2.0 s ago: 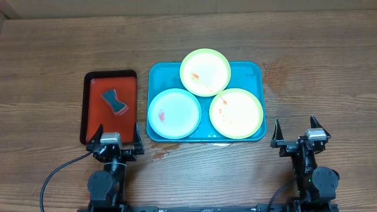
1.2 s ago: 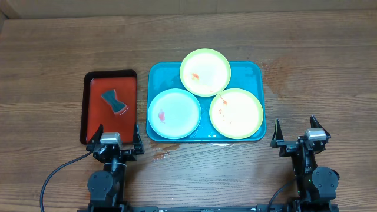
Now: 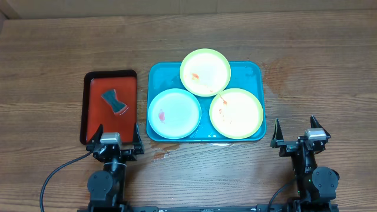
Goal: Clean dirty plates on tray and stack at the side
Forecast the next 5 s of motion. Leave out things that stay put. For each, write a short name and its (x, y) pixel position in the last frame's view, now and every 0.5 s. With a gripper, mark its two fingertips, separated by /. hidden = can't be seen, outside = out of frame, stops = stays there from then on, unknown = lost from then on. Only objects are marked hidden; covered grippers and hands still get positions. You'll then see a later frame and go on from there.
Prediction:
robot's left gripper: (103, 125)/(134, 124) (89, 118)/(130, 123) (98, 65)/(136, 73) (93, 78)/(126, 74) (86, 89)/(107, 73) (96, 105)/(113, 89) (101, 105)/(115, 91) (106, 105)/(114, 98) (113, 114)/(120, 108) (106, 120)/(125, 105) (112, 118)/(119, 112)

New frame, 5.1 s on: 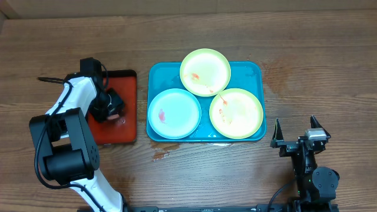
green and red sponge: (111, 108) (108, 106) (106, 102) (103, 90) (141, 93) (173, 108) (175, 112) stops
robot's left gripper: (104, 119)/(122, 106) (107, 112)/(112, 109) (97, 91)/(97, 91) (106, 105)/(106, 105) (139, 82)/(139, 81) (180, 105)/(180, 105) (164, 112)/(179, 105) (119, 78)/(145, 61) (109, 81)/(134, 64) stops
robot's right gripper: (277, 119)/(311, 116) (277, 119)/(311, 116) (277, 119)/(311, 116) (277, 119)/(311, 116) (277, 119)/(311, 116) (277, 119)/(311, 116) (277, 119)/(311, 116) (277, 119)/(311, 116) (275, 118)/(311, 109) (273, 125)/(312, 105) (234, 73)/(249, 59)

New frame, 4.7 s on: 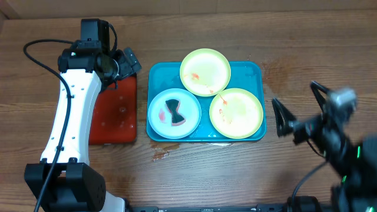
green and red sponge: (175, 112) (175, 112) (175, 112) (175, 112) (175, 112) (175, 112) (176, 114) (165, 116) (173, 109) (175, 113) (169, 110)
robot's left gripper: (109, 81)/(134, 65) (109, 83)/(135, 66) (109, 83)/(135, 67) (111, 86)/(137, 70) (127, 90)/(145, 80) (161, 108)/(176, 102) (171, 113)/(179, 110) (164, 114)/(164, 114) (165, 104)/(165, 104) (177, 112)/(177, 111) (151, 115)/(151, 115)
robot's right gripper: (269, 99)/(304, 82) (208, 79)/(225, 72) (188, 95)/(201, 90) (194, 104)/(204, 101) (198, 108)/(205, 105) stops

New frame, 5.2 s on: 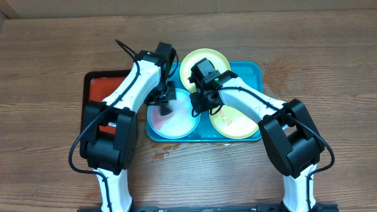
green and red sponge: (166, 105) (182, 117) (154, 118) (132, 93) (106, 92) stops
light blue plate: (174, 114) (174, 114) (173, 115) (176, 110) (174, 95) (174, 88) (178, 91) (179, 81) (180, 68) (212, 64) (253, 63)
robot's left gripper: (163, 104)/(164, 104) (181, 116)/(181, 116) (147, 113)/(147, 113) (127, 84)/(127, 84) (100, 91)/(100, 90) (101, 90)/(101, 90) stops
robot's right gripper: (199, 107)/(204, 105) (199, 107)/(204, 105) (199, 107)/(204, 105) (200, 102)/(200, 102) (192, 75)/(192, 75) (175, 73)/(175, 73) (191, 74)/(191, 74) (194, 70)/(194, 70) (205, 51)/(206, 51) (211, 55)/(211, 55) (277, 52)/(277, 52)

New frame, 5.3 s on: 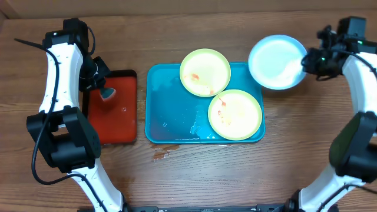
green and red sponge: (105, 90) (105, 90) (105, 90) (105, 90) (105, 90) (105, 90) (112, 100) (115, 108) (125, 96) (161, 86) (188, 94)
light blue plate: (277, 62) (289, 72) (293, 76) stops
yellow-green plate: (205, 72) (205, 72) (205, 72) (205, 72) (205, 72) (200, 82) (191, 90) (184, 96) (183, 95) stops
robot's left gripper: (101, 87)/(101, 87) (101, 87)/(101, 87) (101, 87)/(101, 87) (101, 87)/(101, 87) (101, 87)/(101, 87) (101, 87)/(101, 87) (104, 92)/(104, 91) (112, 108)/(112, 108) (113, 86)/(113, 86) (166, 80)/(166, 80) (188, 92)/(188, 92)
robot's right gripper: (307, 66)/(307, 66) (319, 77)/(322, 78) (295, 48)/(309, 52) (222, 57)/(240, 49) (222, 65)/(230, 61) (223, 73)/(223, 73) (209, 84)/(209, 84) (209, 87)/(209, 87) stops

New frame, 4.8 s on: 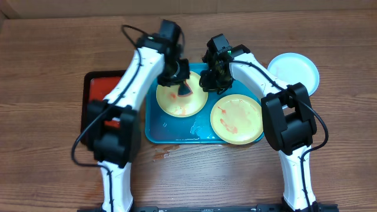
green and red sponge: (184, 88) (180, 98) (171, 92) (174, 82) (164, 81) (168, 88) (168, 98) (143, 84) (122, 73) (124, 72) (126, 70)
yellow-green plate: (182, 94) (181, 94) (179, 95) (179, 95) (179, 95) (179, 95) (180, 95) (182, 93) (184, 88) (189, 88) (193, 87)
robot's left gripper: (183, 83)/(183, 83) (181, 94)/(181, 94) (160, 88)/(160, 88) (177, 88)/(177, 88) (150, 85)/(150, 85) (170, 87)/(170, 87) (161, 102)/(161, 102) (145, 67)/(146, 67) (107, 71)/(108, 71) (98, 74)/(98, 74) (106, 71)/(106, 71)
robot's right gripper: (208, 90)/(208, 90) (207, 90)/(207, 90) (205, 90)/(205, 90) (205, 90)/(205, 90) (205, 90)/(205, 90) (206, 90)/(206, 90) (206, 90)/(206, 90) (213, 89)/(213, 89) (195, 69)/(195, 69) (182, 63)/(182, 63) (210, 66)/(210, 66)

